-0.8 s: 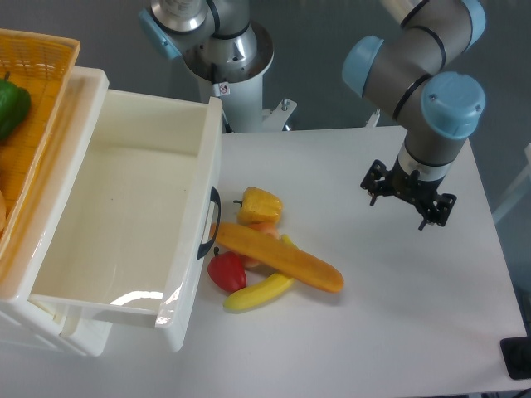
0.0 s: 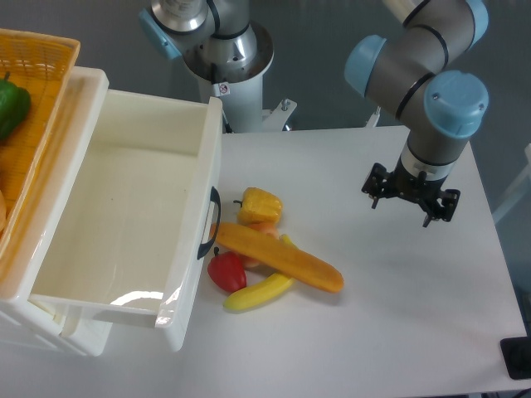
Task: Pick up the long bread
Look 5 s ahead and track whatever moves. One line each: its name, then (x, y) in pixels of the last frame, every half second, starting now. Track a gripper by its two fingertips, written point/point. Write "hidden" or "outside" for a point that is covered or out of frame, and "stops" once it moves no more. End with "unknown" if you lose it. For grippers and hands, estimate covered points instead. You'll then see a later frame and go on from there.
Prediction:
long bread: (278, 257) (278, 257) (278, 257) (278, 257) (278, 257) (278, 257) (277, 257) (276, 258) (277, 260) (287, 258) (317, 238)
gripper: (426, 221)/(378, 204) (401, 216)/(354, 217) (369, 229)/(329, 244) (346, 235)/(311, 258) (327, 245)/(294, 271) (321, 256)/(289, 282) (322, 258)/(290, 284) (318, 259)/(289, 283) (309, 269)/(301, 275) (323, 272)/(317, 276) (333, 260)/(328, 261)

